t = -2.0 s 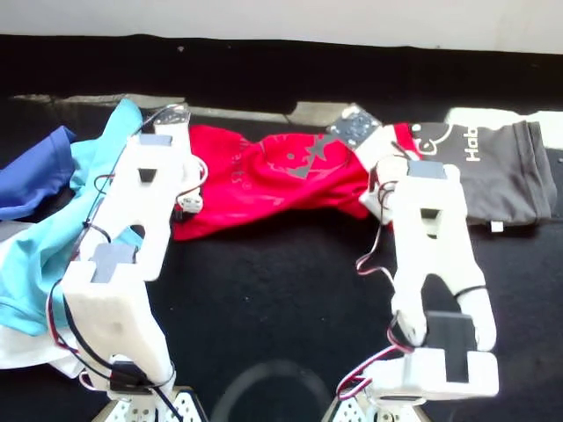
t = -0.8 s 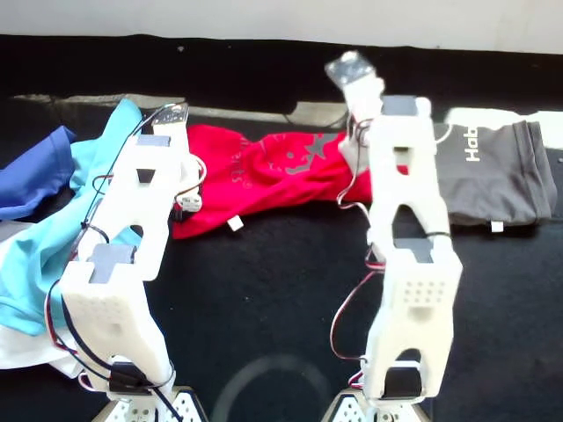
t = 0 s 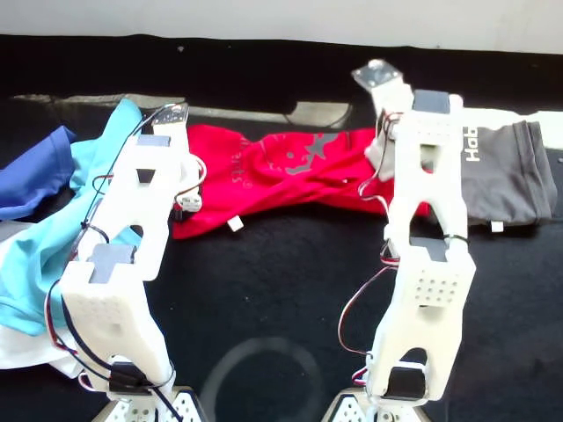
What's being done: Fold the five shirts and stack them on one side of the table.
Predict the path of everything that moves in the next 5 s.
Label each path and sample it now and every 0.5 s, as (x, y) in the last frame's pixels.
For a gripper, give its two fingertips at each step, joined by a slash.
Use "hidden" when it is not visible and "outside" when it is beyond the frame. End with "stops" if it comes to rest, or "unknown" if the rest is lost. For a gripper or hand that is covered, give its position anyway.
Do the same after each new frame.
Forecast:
right gripper: (382, 174)/(405, 163) (351, 190)/(362, 185) (362, 161)/(372, 157) (373, 132)/(381, 130) (374, 117)/(384, 115) (358, 122)/(376, 120) (306, 141)/(327, 133) (295, 176)/(315, 167) (300, 186)/(317, 178) (354, 120)/(379, 113) (401, 214)/(423, 205)

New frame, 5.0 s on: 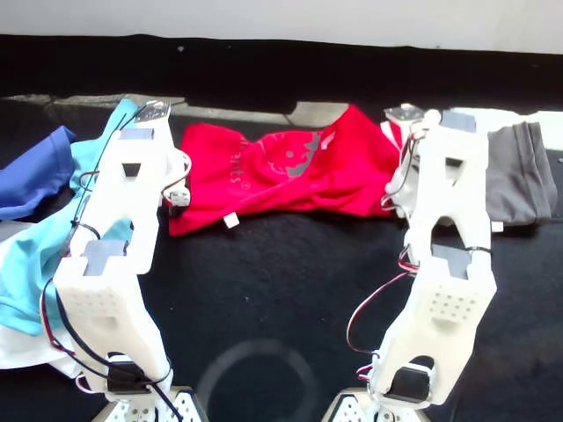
left gripper: (161, 211)/(171, 211) (161, 211)/(171, 211) (161, 211)/(171, 211) (161, 210)/(171, 210) (161, 210)/(171, 210) (161, 210)/(171, 210) (161, 210)/(171, 210) (161, 210)/(171, 210) (161, 210)/(171, 210) (151, 199)/(167, 199) (134, 181)/(160, 181)
right gripper: (401, 214)/(423, 205) (380, 191)/(392, 186) (373, 161)/(385, 157) (371, 156)/(389, 150) (352, 161)/(373, 153) (344, 163)/(366, 155) (338, 164)/(361, 159) (339, 164)/(353, 161) (340, 151)/(349, 149) (340, 137)/(349, 135) (339, 127)/(350, 125)

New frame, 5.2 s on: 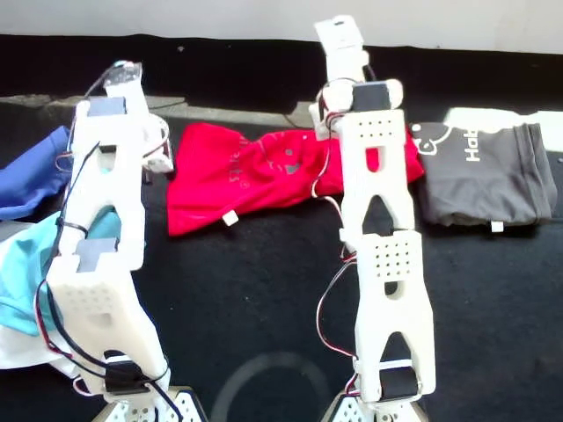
red T-shirt: (293, 166) (293, 165) (294, 165) (287, 175) (269, 185) stops
left gripper: (128, 173)/(157, 173) (151, 175)/(182, 173) (172, 180)/(182, 179) (157, 192)/(165, 192) (144, 195)/(151, 195) (138, 195)/(154, 200) (134, 194)/(160, 207) (142, 226)/(168, 243) (140, 241)/(151, 248) stops
right gripper: (339, 123)/(350, 121) (355, 113)/(380, 112) (442, 86)/(477, 91) (445, 110)/(484, 114) (416, 202)/(449, 205) (391, 195)/(420, 195) (366, 163)/(393, 159) (362, 157)/(387, 153) stops

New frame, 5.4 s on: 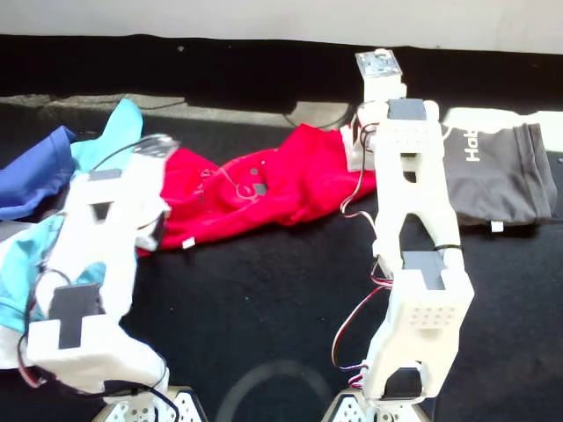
red T-shirt: (267, 188) (281, 186) (274, 186) (286, 191) (299, 196) (312, 227) (318, 239) (320, 241) (321, 241) (322, 238) (327, 222)
left gripper: (140, 244)/(147, 248) (186, 222)/(193, 225) (160, 220)/(167, 222) (151, 207)/(158, 210) (142, 195)/(149, 197) (144, 208)/(151, 210) (145, 219)/(152, 221) (148, 220)/(155, 222) (153, 218)/(160, 220) (155, 218)/(162, 220) (160, 213)/(167, 215)
right gripper: (363, 161)/(388, 156) (385, 172)/(409, 171) (337, 173)/(361, 166) (372, 196)/(388, 191) (407, 220)/(415, 216) (427, 266)/(434, 263) (425, 267)/(449, 260) (384, 210)/(409, 202) (361, 198)/(383, 190) (368, 190)/(376, 186) (394, 151)/(401, 149)

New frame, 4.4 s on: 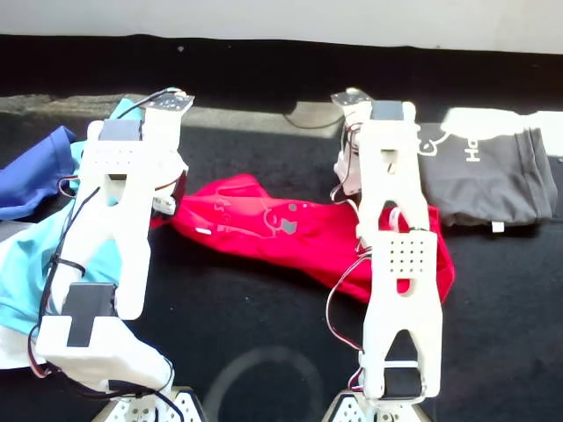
red T-shirt: (321, 241) (326, 224) (330, 215) (325, 236) (325, 238) (324, 240) stops
left gripper: (154, 218)/(161, 220) (157, 218)/(165, 220) (169, 192)/(176, 194) (154, 230)/(161, 232) (152, 230)/(159, 232) stops
right gripper: (362, 198)/(369, 194) (396, 156)/(403, 155) (387, 131)/(395, 128) (327, 251)/(351, 239) (327, 281)/(349, 267) (327, 310)/(348, 295) (329, 332)/(349, 316) (339, 327)/(358, 312) (340, 328)/(356, 315) (348, 324)/(355, 319) (370, 303)/(377, 298)

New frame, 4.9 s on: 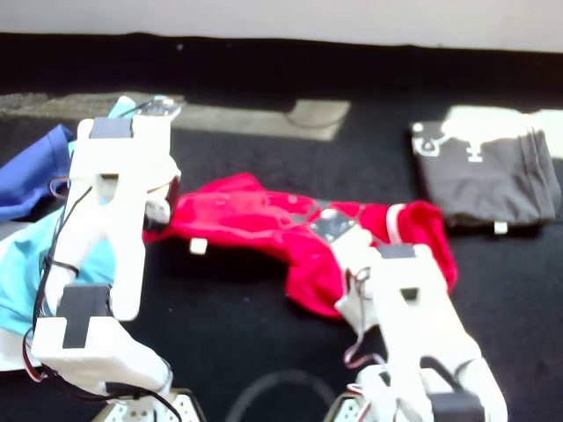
red T-shirt: (323, 246) (325, 237) (332, 183) (326, 136) (319, 139) (316, 174) (313, 208) (302, 216) (285, 206) (278, 206) (278, 213)
left gripper: (149, 230)/(156, 232) (158, 211)/(165, 214) (153, 124)/(160, 128) (124, 72)/(130, 77) (97, 78)/(103, 84) (82, 109)/(88, 115) (67, 139)/(73, 145) (84, 138)/(90, 143) (122, 116)/(129, 119) (140, 120)/(147, 122) (143, 142)/(151, 143)
right gripper: (361, 316)/(368, 311) (406, 249)/(413, 244) (453, 101)/(461, 99) (497, 20)/(506, 18) (507, 18)/(519, 14) (498, 39)/(512, 30) (488, 59)/(506, 47) (449, 72)/(464, 61) (390, 78)/(400, 73) (359, 101)/(368, 97) (348, 134)/(357, 130)

